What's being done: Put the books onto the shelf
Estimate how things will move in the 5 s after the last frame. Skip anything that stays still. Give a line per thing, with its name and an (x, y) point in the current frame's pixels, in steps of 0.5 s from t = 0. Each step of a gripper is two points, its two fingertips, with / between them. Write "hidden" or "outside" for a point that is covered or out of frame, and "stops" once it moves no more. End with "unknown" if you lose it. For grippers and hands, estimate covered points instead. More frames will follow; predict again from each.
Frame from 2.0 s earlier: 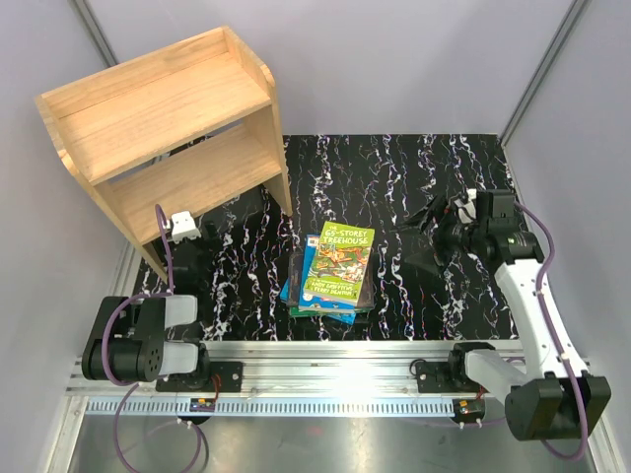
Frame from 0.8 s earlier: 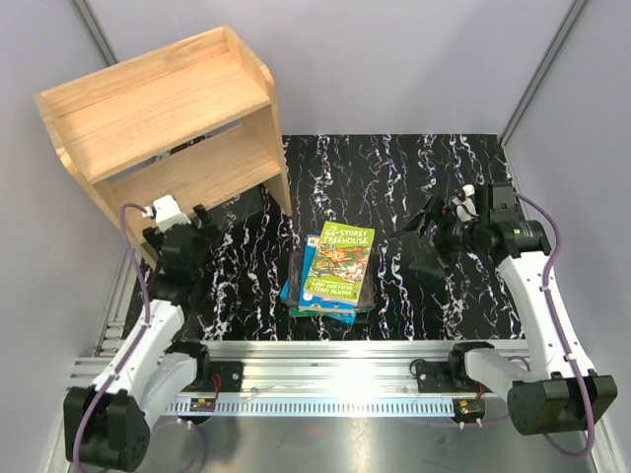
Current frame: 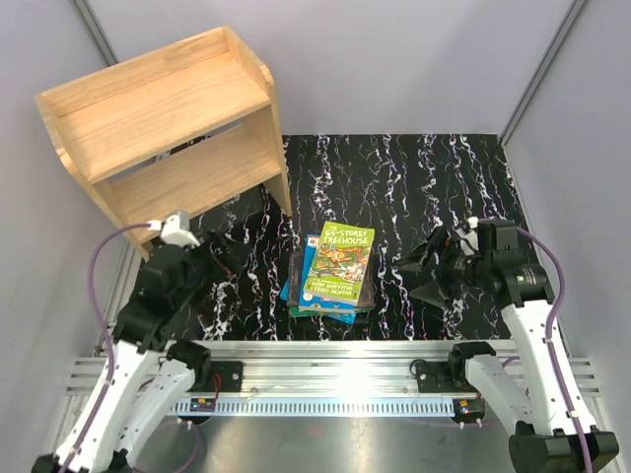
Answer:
lime green 65-Storey Treehouse book: (339, 262) (339, 262) (339, 262) (346, 266) (346, 267) (348, 272) (351, 265) (345, 247) (344, 232) (304, 174) (250, 103)
robot's left gripper: (224, 256)/(251, 246) (282, 232)/(309, 226) (314, 246)/(340, 244) (323, 255)/(349, 255) (325, 256)/(351, 255) (327, 259)/(354, 257) (312, 238)/(336, 232) (327, 232)/(340, 227) (336, 219)/(339, 218) (284, 117)/(289, 116) (201, 60)/(206, 57)
robot's right gripper: (393, 266)/(410, 292) (383, 243)/(401, 268) (366, 229)/(384, 251) (358, 226)/(371, 242) (364, 232)/(375, 242) (372, 244)/(376, 247) (372, 225)/(376, 228) (365, 210)/(367, 215) (368, 206)/(371, 213) (370, 203)/(381, 227) (374, 226)/(388, 249)

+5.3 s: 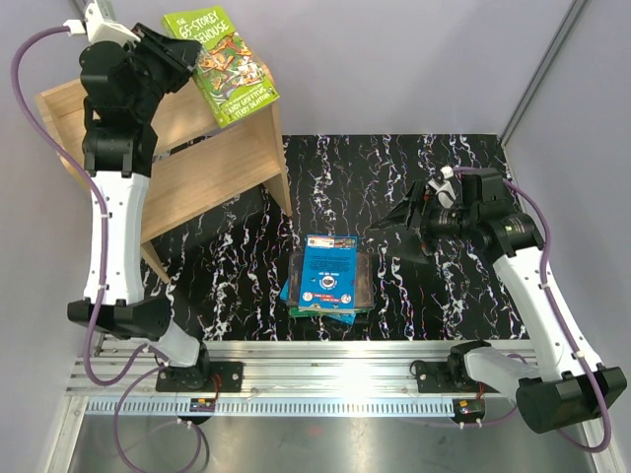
lime green 65-Storey Treehouse book: (221, 65) (224, 74) (223, 85) stops
blue book with barcode cover: (328, 274) (328, 274) (328, 274) (328, 274) (328, 274) (328, 274) (334, 273) (348, 274) (369, 272) (370, 254) (353, 225)
robot's left gripper: (192, 46)/(196, 42) (194, 66)/(205, 54) (189, 82)/(213, 55) (147, 82)/(177, 52) (208, 128)/(242, 109) (271, 264)/(303, 259) (299, 269)/(328, 264) (324, 265)/(351, 261) (343, 271)/(370, 269) (341, 253)/(369, 253) (313, 242)/(335, 237)
robot's right gripper: (372, 228)/(388, 251) (370, 229)/(387, 252) (370, 229)/(387, 252) (371, 233)/(388, 256) (371, 247)/(388, 269) (362, 258)/(381, 276) (356, 261)/(376, 277) (355, 265)/(375, 281) (368, 264)/(384, 274) (386, 244)/(387, 245) (376, 212)/(377, 212)

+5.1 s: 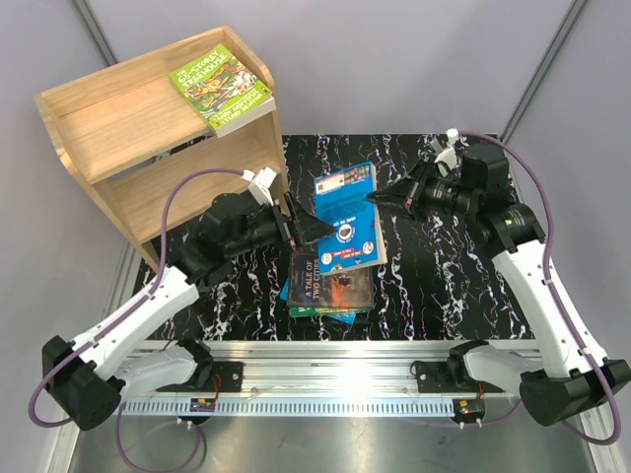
blue book with barcode cover: (349, 218) (333, 204) (285, 104) (218, 54) (220, 65) (222, 78) stops
robot's left gripper: (316, 233)/(335, 229) (325, 210)/(327, 208) (278, 110)/(282, 109) (214, 60)/(217, 56) (208, 87)/(222, 62) (194, 81)/(208, 47) (157, 77)/(179, 44) (220, 163)/(248, 145) (259, 269)/(286, 257) (280, 276)/(307, 266) (301, 276)/(330, 269)
robot's right gripper: (370, 200)/(370, 200) (361, 195)/(361, 195) (368, 182)/(369, 204) (368, 199)/(372, 221) (364, 204)/(370, 227) (363, 205)/(369, 227) (362, 212)/(369, 234) (359, 231)/(369, 255) (360, 267)/(378, 288) (363, 273)/(383, 291) (363, 272)/(382, 288)

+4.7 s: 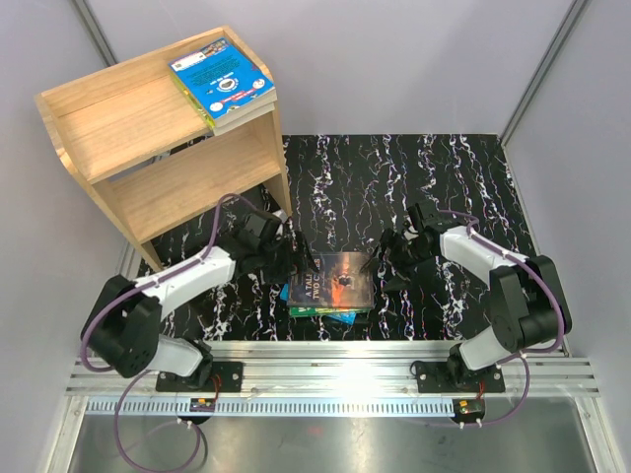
dark A Tale of Two Cities book: (331, 280) (342, 278) (339, 276) (335, 269) (326, 251) (324, 241) (326, 236) (326, 236) (326, 236) (332, 235) (334, 239)
robot's left gripper: (290, 280)/(318, 272) (304, 270)/(335, 267) (302, 273)/(334, 273) (301, 269)/(333, 269) (284, 245)/(319, 247) (287, 266)/(320, 266) (268, 268)/(300, 262) (273, 258)/(301, 247) (282, 257)/(307, 243) (303, 241)/(304, 240) (301, 240)/(303, 239)
robot's right gripper: (363, 271)/(382, 288) (367, 276)/(383, 289) (377, 280)/(379, 280) (376, 264)/(377, 265) (369, 255)/(369, 255) (363, 243)/(377, 262) (354, 219)/(374, 238) (355, 235)/(378, 251) (357, 242)/(379, 259) stops

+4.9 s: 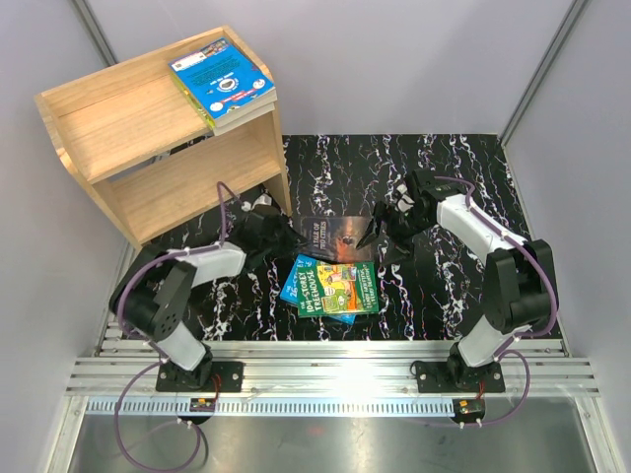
dark A Tale of Two Cities book: (336, 239) (328, 238) (330, 225) (330, 205) (331, 196) (336, 193) (339, 193) (338, 191) (345, 168) (323, 114) (255, 69)
robot's left gripper: (303, 243)/(305, 241) (298, 231)/(300, 229) (297, 217)/(298, 215) (294, 199)/(296, 198) (296, 191)/(297, 189) (299, 187)/(300, 185) (301, 184)/(302, 182) (297, 182)/(298, 180) (270, 208)/(277, 201) (199, 227)/(222, 220) (179, 266)/(208, 259)
robot's right gripper: (358, 249)/(381, 264) (364, 223)/(387, 240) (368, 243)/(390, 265) (362, 217)/(374, 243) (362, 202)/(370, 230) (362, 210)/(370, 237) (360, 207)/(366, 234) (366, 204)/(366, 209) (373, 194)/(373, 199) (392, 118)/(390, 123) (262, 103)/(268, 109)

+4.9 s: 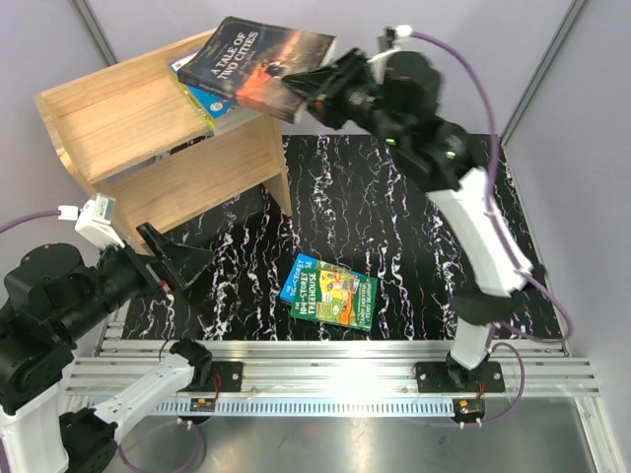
dark A Tale of Two Cities book: (258, 69) (245, 70) (233, 73) (234, 77) (235, 77) (230, 74) (224, 69) stops
robot's left gripper: (184, 260)/(214, 252) (170, 269)/(196, 268) (162, 280)/(184, 289) (180, 284)/(205, 287) (185, 291)/(210, 294) (180, 295)/(205, 298) (176, 292)/(201, 294) (205, 291)/(233, 289) (268, 293)/(298, 284) (291, 286)/(320, 278) (305, 285)/(331, 275)
robot's right gripper: (285, 81)/(289, 88) (251, 102)/(257, 108) (235, 91)/(245, 102) (240, 100)/(268, 129) (303, 102)/(303, 103) (281, 99)/(281, 99) (263, 96)/(263, 96) (343, 126)/(357, 141) (355, 249)/(381, 270) (354, 288)/(380, 307) (348, 294)/(372, 312)

